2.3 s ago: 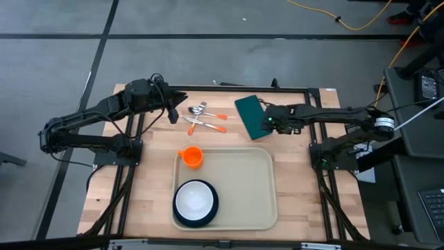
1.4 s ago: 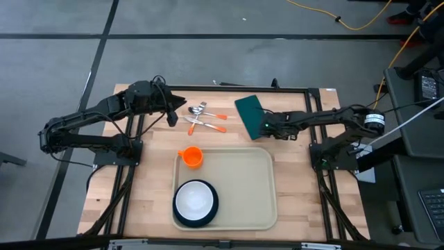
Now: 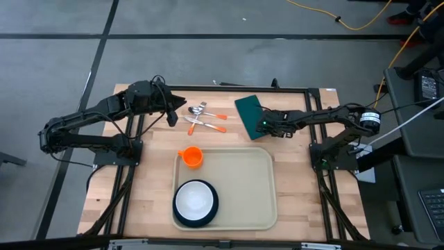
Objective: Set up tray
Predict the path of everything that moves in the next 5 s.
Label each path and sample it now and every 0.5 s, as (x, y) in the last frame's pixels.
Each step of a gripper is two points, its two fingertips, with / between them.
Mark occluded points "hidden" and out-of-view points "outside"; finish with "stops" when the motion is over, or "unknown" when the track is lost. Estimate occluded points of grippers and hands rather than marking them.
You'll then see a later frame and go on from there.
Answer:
robot's right gripper: (262, 131)/(271, 133) (262, 130)/(270, 132) (262, 131)/(270, 133) (262, 134)/(271, 135) (260, 129)/(268, 129) (255, 135)/(262, 133) (253, 134)/(260, 128) (253, 144)/(257, 135) (248, 151)/(250, 142) (251, 151)/(254, 142) (247, 143)/(250, 135)

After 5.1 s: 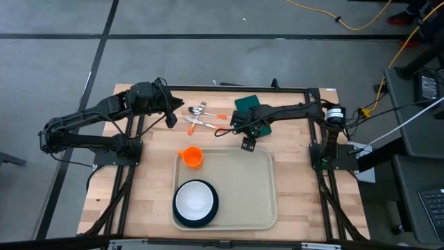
green napkin: (253, 118) (253, 118) (253, 117) (253, 115) (254, 114) (255, 114) (255, 116) (255, 119) (259, 143) (263, 167) (266, 188)
robot's right gripper: (248, 143)/(250, 134) (249, 142)/(252, 133) (250, 140)/(253, 131) (252, 136)/(255, 127) (252, 133)/(255, 128) (256, 131)/(257, 131) (257, 127)/(257, 127) (261, 117)/(261, 117) (258, 120)/(258, 120) (262, 152)/(262, 152) (265, 181)/(265, 181)

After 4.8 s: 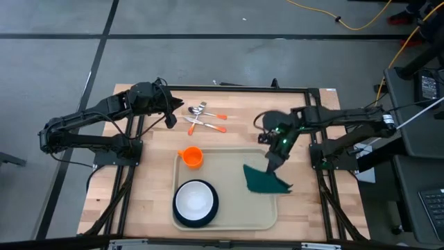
green napkin: (265, 182) (268, 198) (260, 198) (271, 208) (269, 211) (273, 224) (256, 215) (253, 202) (252, 199) stops
robot's right gripper: (267, 174)/(267, 174) (273, 197)/(273, 197) (269, 202)/(269, 202) (273, 202)/(273, 202) (272, 209)/(272, 209) (273, 216)/(273, 216) (267, 191)/(267, 191) (255, 178)/(255, 178) (250, 175)/(250, 172) (247, 167)/(248, 162) (249, 177)/(249, 177)

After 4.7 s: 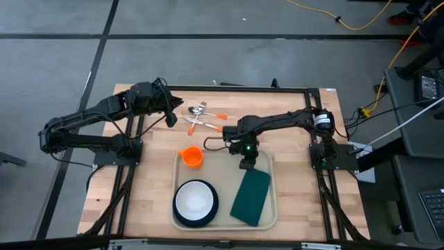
green napkin: (250, 197) (250, 197) (250, 197) (250, 197) (250, 196) (248, 195) (246, 192) (246, 189) (246, 187) (245, 185) (243, 183)
robot's right gripper: (249, 172)/(250, 169) (248, 178)/(248, 178) (254, 182)/(254, 182) (259, 178)/(259, 178) (262, 182)/(262, 182) (257, 178)/(257, 178) (253, 171)/(253, 171) (255, 167)/(255, 167) (247, 168)/(247, 168) (252, 166)/(252, 166) (249, 170)/(249, 170)

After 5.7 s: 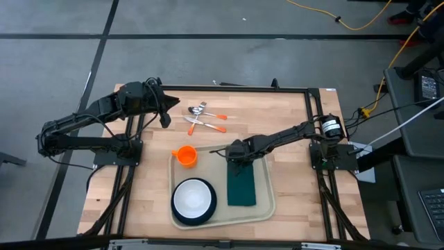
robot's right gripper: (241, 162)/(241, 162) (239, 160)/(239, 160) (239, 182)/(239, 182) (241, 199)/(241, 199) (248, 198)/(248, 198) (253, 200)/(253, 200) (257, 199)/(257, 199) (248, 201)/(248, 201) (249, 202)/(249, 202) (251, 203)/(251, 203) (254, 203)/(254, 203)

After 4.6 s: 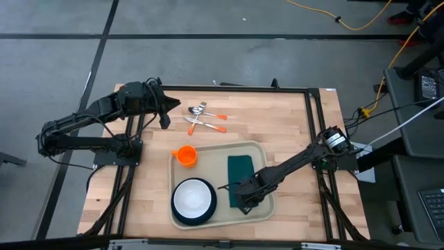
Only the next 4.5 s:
robot's right gripper: (252, 203)/(252, 203) (254, 203)/(254, 203) (250, 199)/(250, 199) (229, 163)/(229, 163) (218, 126)/(218, 126) (220, 95)/(220, 95) (222, 95)/(223, 95) (216, 102)/(216, 102) (214, 96)/(216, 93) (211, 112)/(213, 105)

